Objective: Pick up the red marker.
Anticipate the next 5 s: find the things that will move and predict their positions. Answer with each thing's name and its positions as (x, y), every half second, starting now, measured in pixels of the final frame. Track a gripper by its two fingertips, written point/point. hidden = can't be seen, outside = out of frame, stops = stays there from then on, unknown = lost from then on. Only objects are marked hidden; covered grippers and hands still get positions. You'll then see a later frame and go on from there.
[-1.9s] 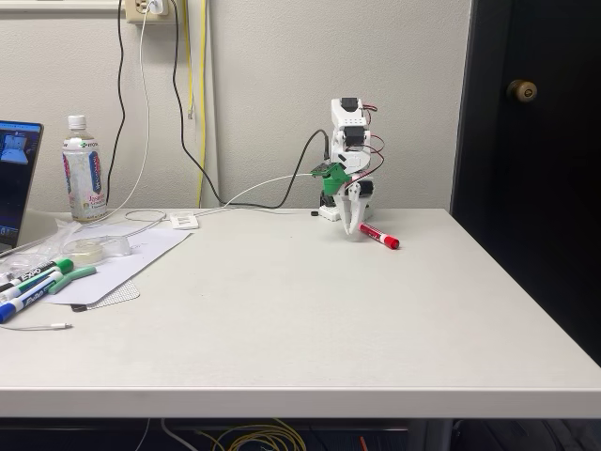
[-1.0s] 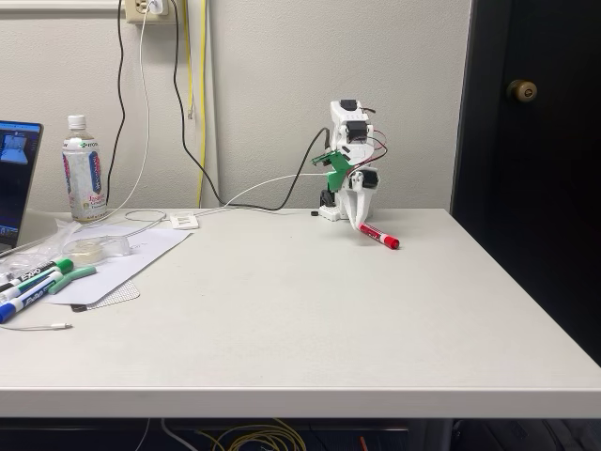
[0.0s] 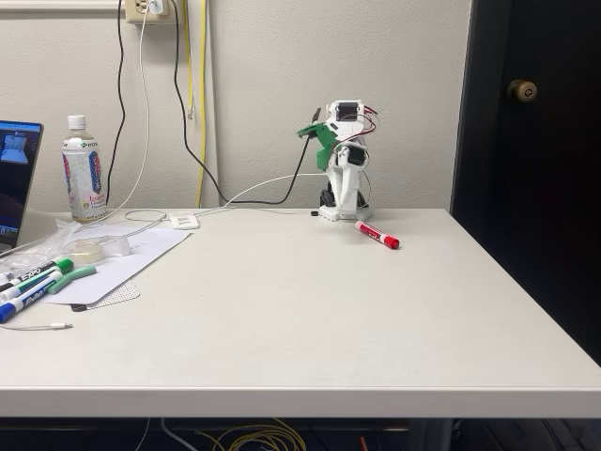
white robot gripper: (339, 208)/(341, 209) (336, 197)/(339, 198) (337, 200)/(341, 200) (344, 209)/(348, 209) (352, 217)/(355, 217) (353, 223)/(366, 220) (354, 228)/(373, 224) (354, 234)/(377, 229) (362, 237)/(378, 232) stops

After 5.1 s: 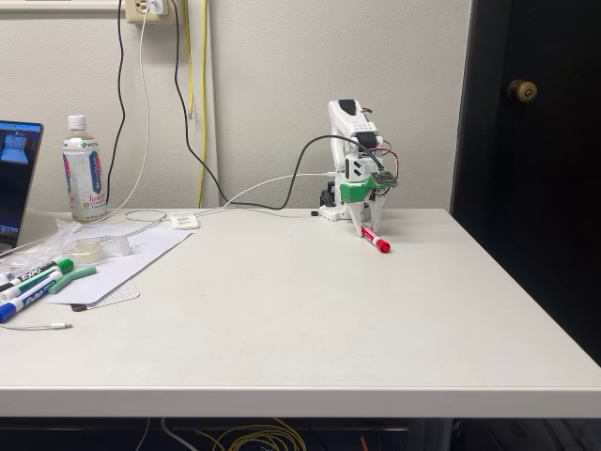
red marker: (374, 238) (374, 238) (374, 238) (374, 238) (374, 239) (375, 240) (376, 240) (377, 240) (378, 239) (380, 233) (387, 224)
white robot gripper: (361, 237)/(377, 233) (362, 237)/(377, 233) (360, 236)/(376, 232) (360, 235)/(376, 232) (361, 234)/(378, 231) (362, 235)/(379, 232) (363, 236)/(380, 234) (364, 238)/(380, 235) (366, 238)/(380, 235) (370, 230)/(383, 227) (378, 213)/(390, 207)

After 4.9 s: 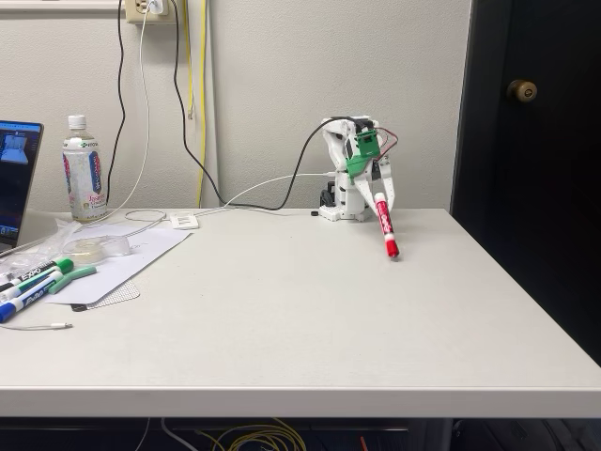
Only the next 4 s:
red marker: (387, 225) (387, 217) (384, 195) (368, 174) (346, 158) (347, 170) (352, 175) (357, 181) (361, 185)
white robot gripper: (378, 215)/(391, 209) (376, 206)/(388, 200) (371, 187)/(381, 179) (355, 169)/(361, 159) (334, 155)/(336, 144) (335, 165)/(336, 154) (340, 169)/(341, 158) (345, 173)/(346, 161) (349, 176)/(350, 164)

